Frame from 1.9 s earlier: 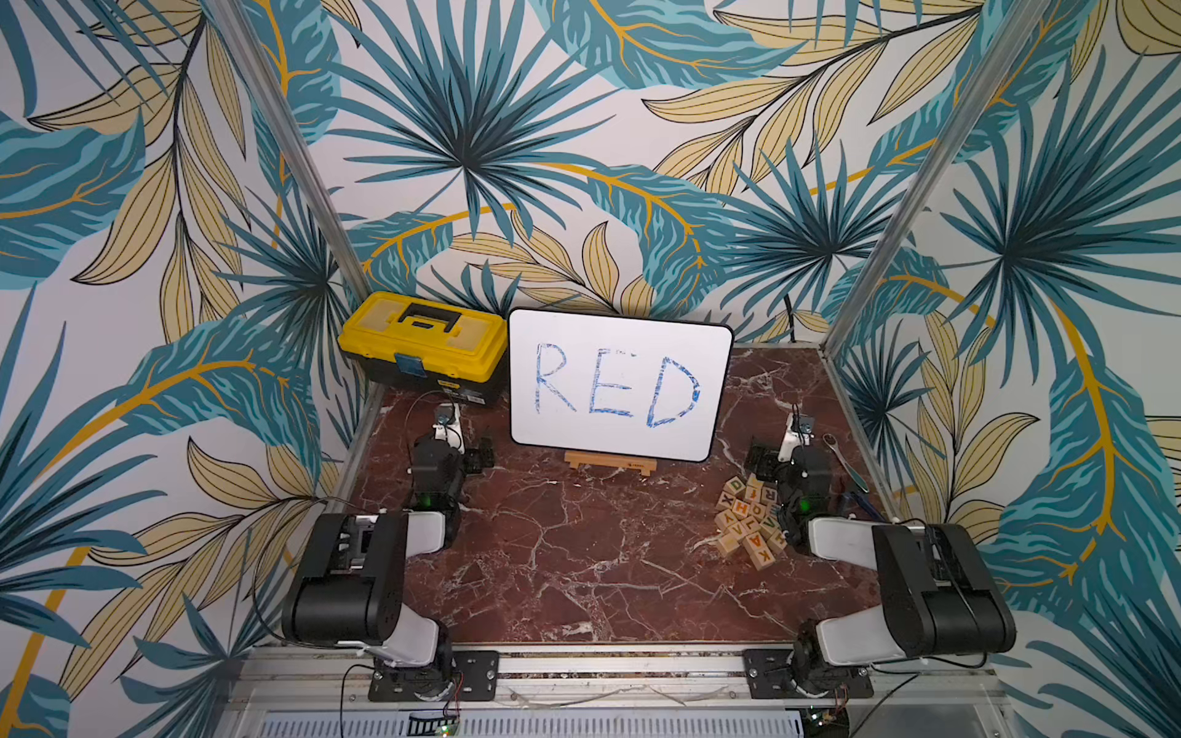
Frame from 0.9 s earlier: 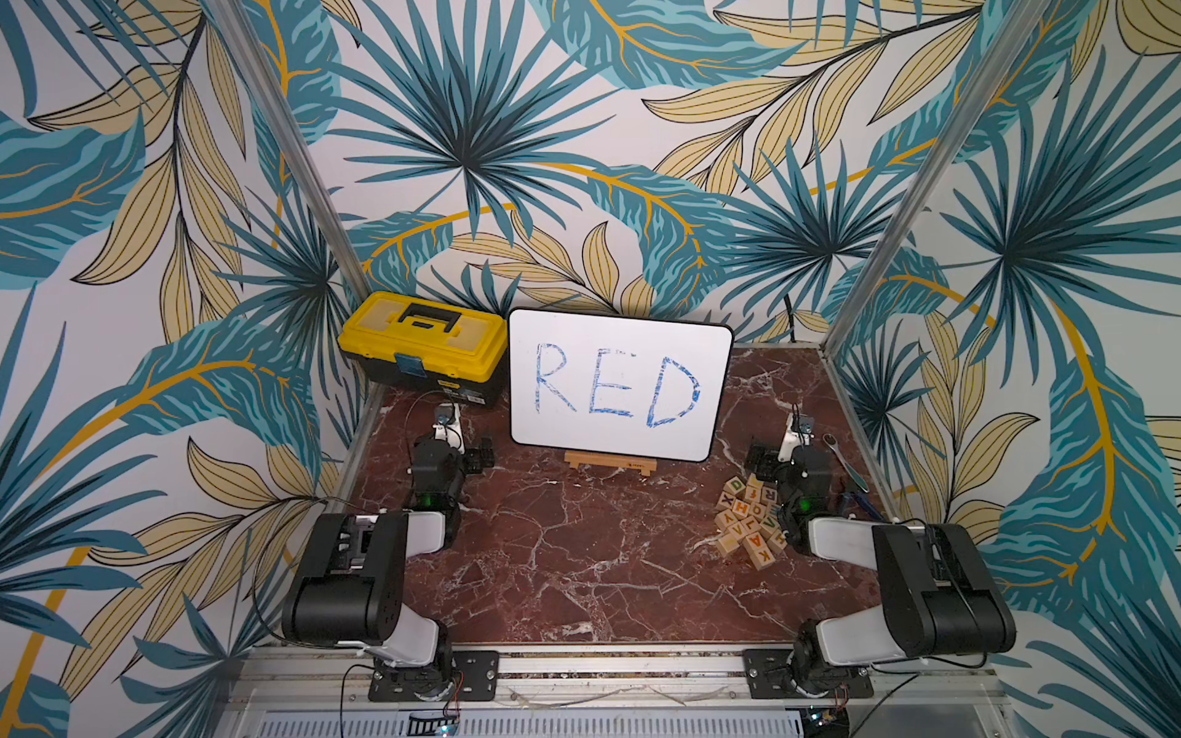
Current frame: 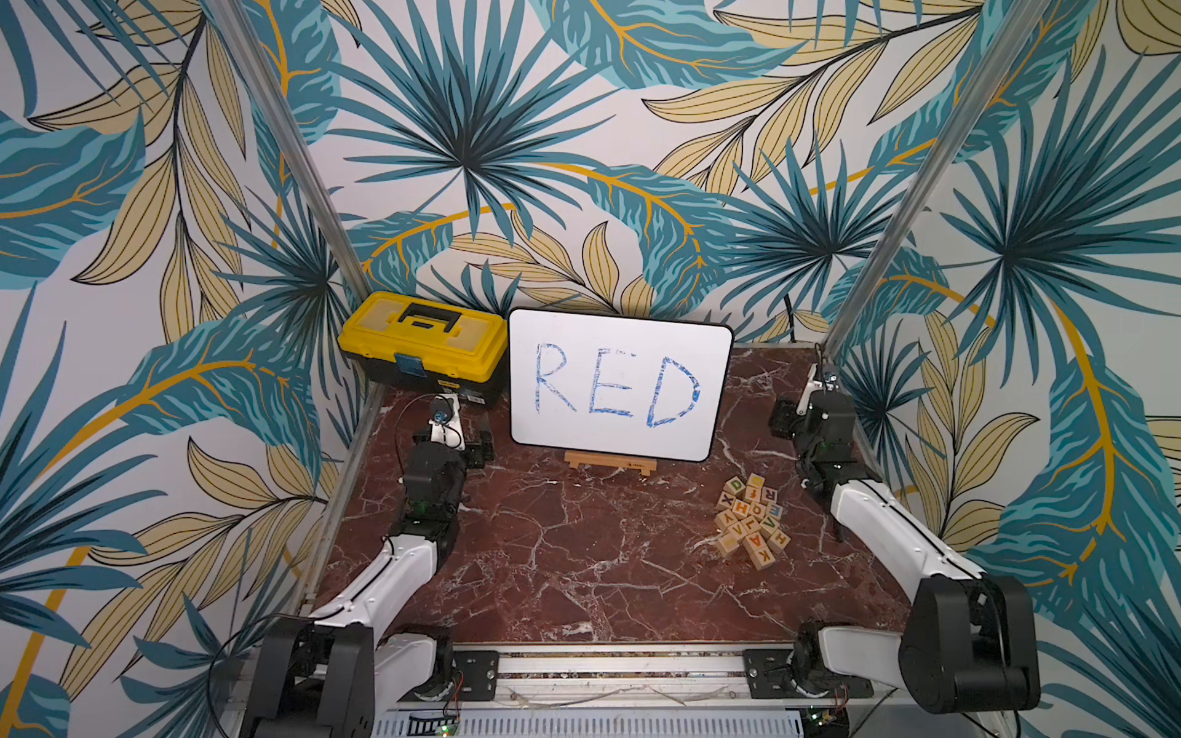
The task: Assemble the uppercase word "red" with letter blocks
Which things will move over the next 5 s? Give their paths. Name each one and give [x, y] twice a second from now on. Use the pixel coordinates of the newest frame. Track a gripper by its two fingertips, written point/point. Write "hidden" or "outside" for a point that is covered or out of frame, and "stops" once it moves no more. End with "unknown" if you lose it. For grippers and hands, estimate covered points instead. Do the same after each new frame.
wooden letter block R: [768, 496] [768, 496] [768, 496] [768, 496] [768, 496] [768, 496] [768, 496] hidden hidden hidden [570, 524]
robot's left gripper: [442, 415]/[486, 415] [473, 425]/[515, 428] [472, 431]/[513, 433] [471, 433]/[512, 434] [469, 433]/[511, 434] [469, 432]/[510, 433] [467, 432]/[509, 433] [466, 432]/[508, 433] [464, 434]/[506, 434] [453, 446]/[492, 439] [443, 453]/[481, 443]
robot's right gripper: [779, 399]/[811, 407] [780, 456]/[808, 465] [764, 489]/[783, 496] [762, 494]/[781, 501] [763, 493]/[782, 500] [763, 496]/[780, 503] [766, 491]/[780, 497] [776, 471]/[790, 476] [706, 488]/[720, 489] [611, 504]/[624, 504] [570, 513]/[583, 513]

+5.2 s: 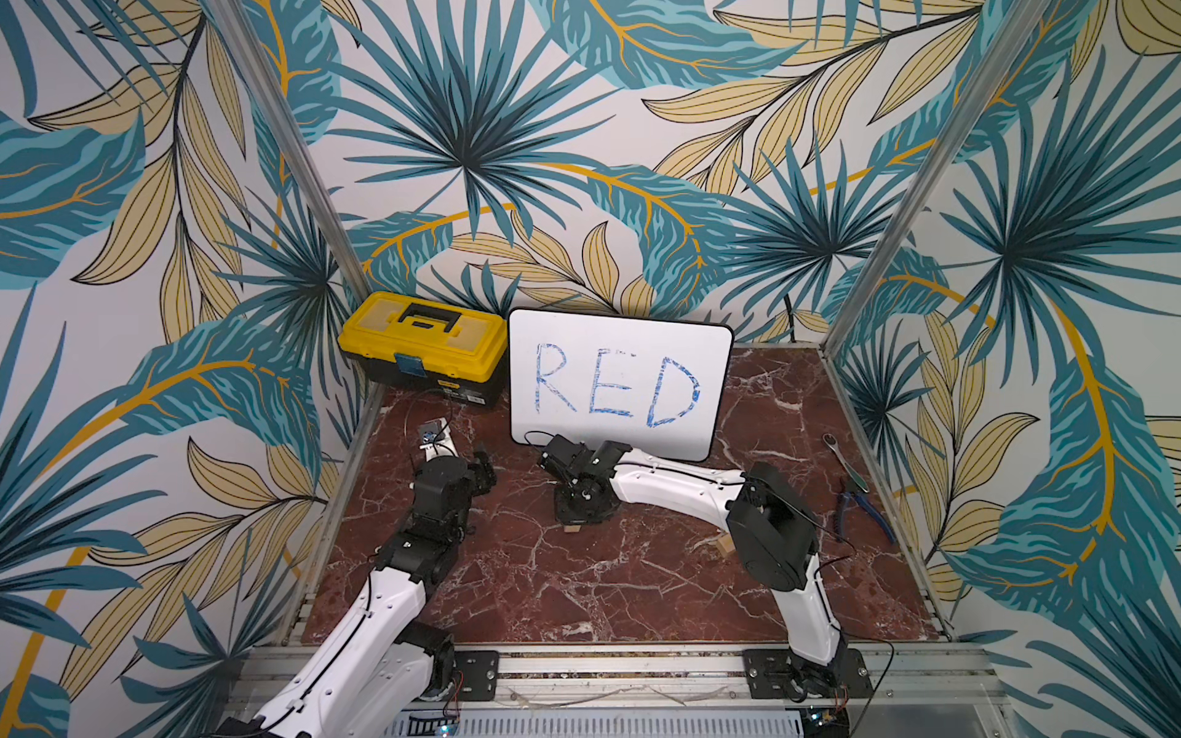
robot's left gripper: [442, 454]/[480, 444] [444, 456]/[482, 446] [445, 456]/[483, 446] [463, 461]/[499, 456] [492, 480]/[527, 479] [521, 498]/[549, 498] [489, 514]/[522, 506] [477, 530]/[507, 518] [466, 542]/[495, 526] [459, 550]/[488, 533] [459, 550]/[487, 533]
robot's right gripper: [566, 517]/[580, 517] [563, 519]/[584, 519] [623, 487]/[639, 489] [645, 476]/[652, 478] [651, 470]/[658, 471] [634, 486]/[636, 486] [581, 504]/[594, 499] [575, 515]/[588, 503] [569, 529]/[584, 511] [560, 531]/[576, 514] [558, 525]/[571, 514]

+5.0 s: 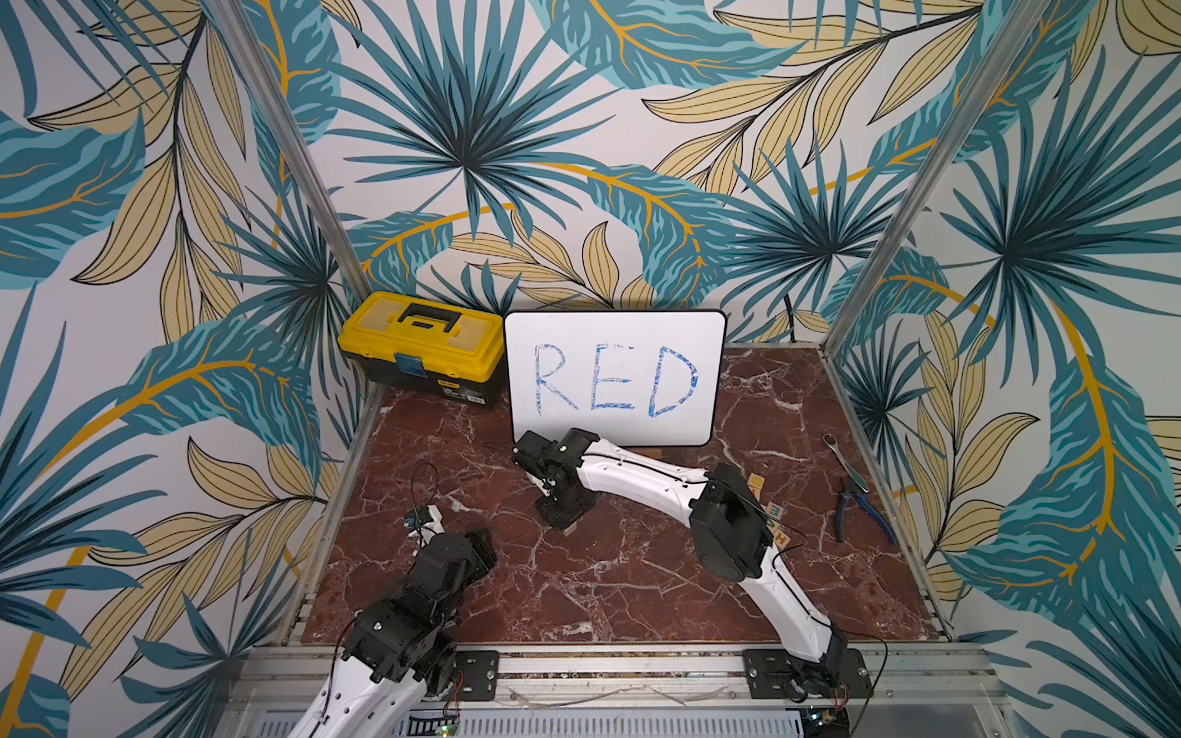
robot's right gripper: [558, 525]/[571, 514] [565, 523]/[579, 517] [559, 512]/[580, 513] [578, 501]/[600, 490] [580, 529]/[588, 506] [570, 531]/[576, 509] [566, 532]/[572, 510] [568, 534]/[573, 515] [566, 520]/[572, 507] [564, 522]/[575, 514] [554, 525]/[569, 523]

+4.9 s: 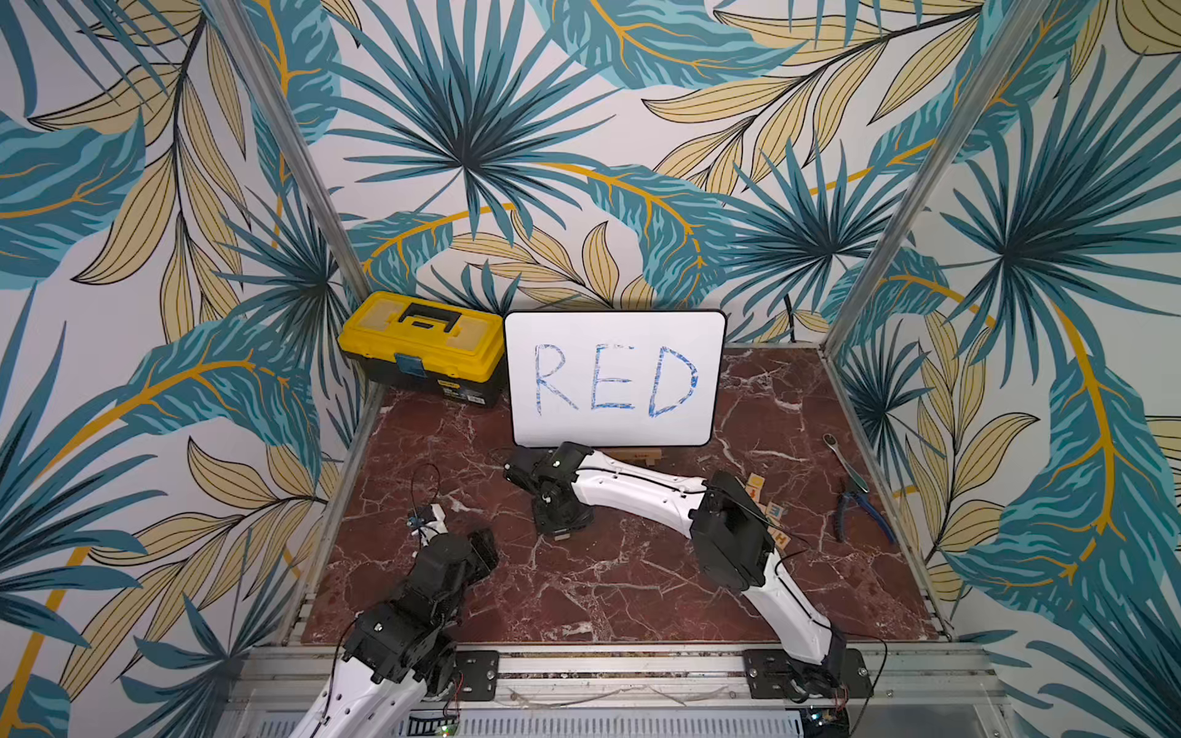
robot's left gripper: [462, 549]/[490, 533] [463, 548]/[490, 532] [463, 548]/[490, 532] [463, 548]/[490, 532] [459, 530]/[490, 518] [501, 473]/[533, 469] [515, 457]/[547, 456] stops
robot's right gripper: [554, 530]/[568, 527] [551, 516]/[565, 517] [549, 515]/[566, 517] [552, 510]/[572, 511] [602, 453]/[625, 453] [762, 486]/[784, 494] [787, 512]/[804, 524] [774, 515]/[790, 524] [768, 510]/[786, 520] stops

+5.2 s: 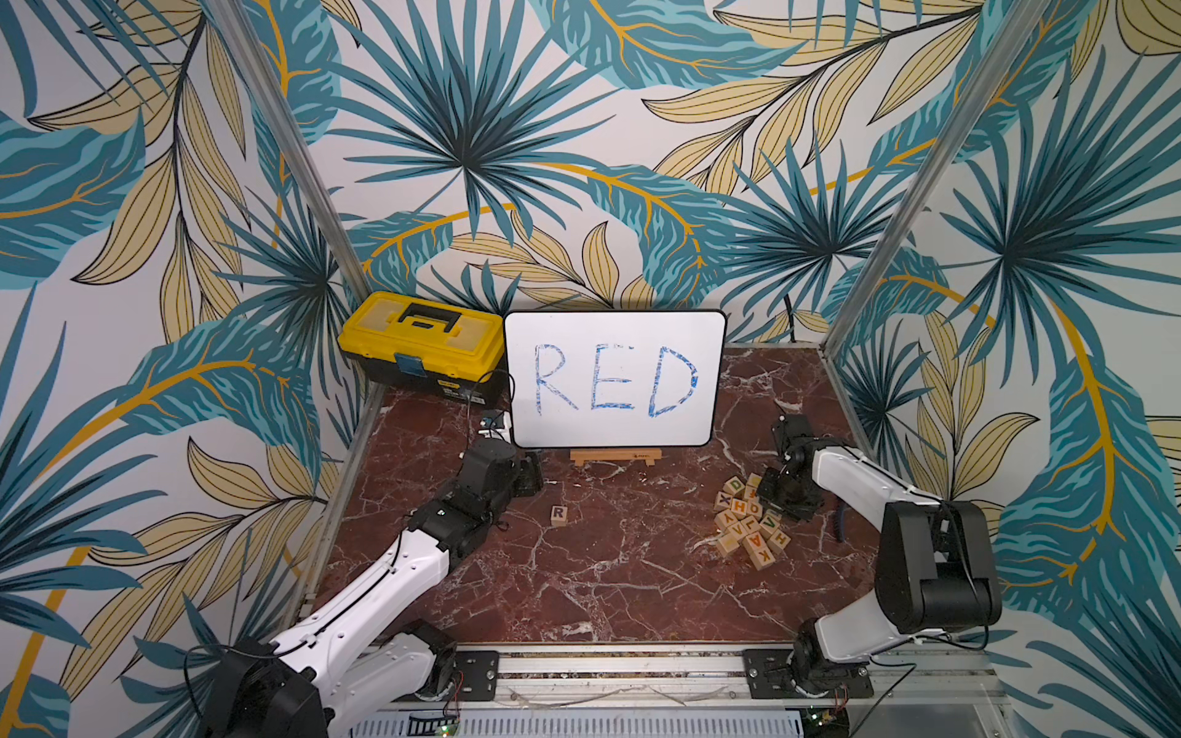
wooden letter block E: [775, 513] [781, 506] hidden hidden hidden hidden hidden hidden hidden [602, 520] [602, 520]
robot's left gripper: [507, 455]/[539, 453] [507, 456]/[539, 454] [506, 457]/[538, 455] [488, 471]/[520, 466] [470, 481]/[503, 473] [460, 492]/[493, 483] stops
robot's right gripper: [769, 508]/[782, 515] [777, 503]/[790, 510] [739, 478]/[754, 480] [657, 496]/[670, 492] [619, 495]/[627, 486] [604, 524]/[609, 512] [597, 523]/[602, 511] [597, 527]/[603, 511] [595, 509]/[606, 493] [600, 508]/[617, 504] [590, 525]/[611, 531]

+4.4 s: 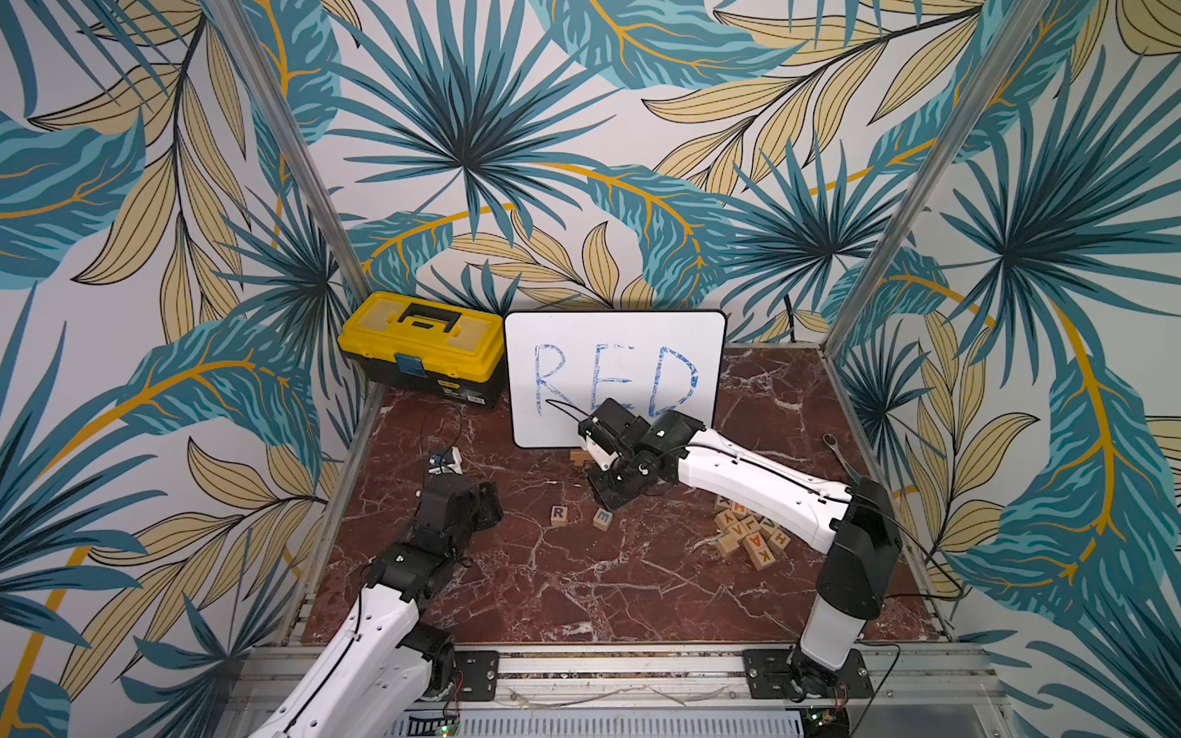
robot's right gripper: [597, 499]/[611, 492] [590, 524]/[611, 528] [591, 508]/[612, 517] [591, 512]/[611, 519] [595, 518]/[609, 523] [596, 515]/[610, 516] [598, 516]/[609, 509] [606, 526]/[612, 514] [600, 521]/[603, 508] stops

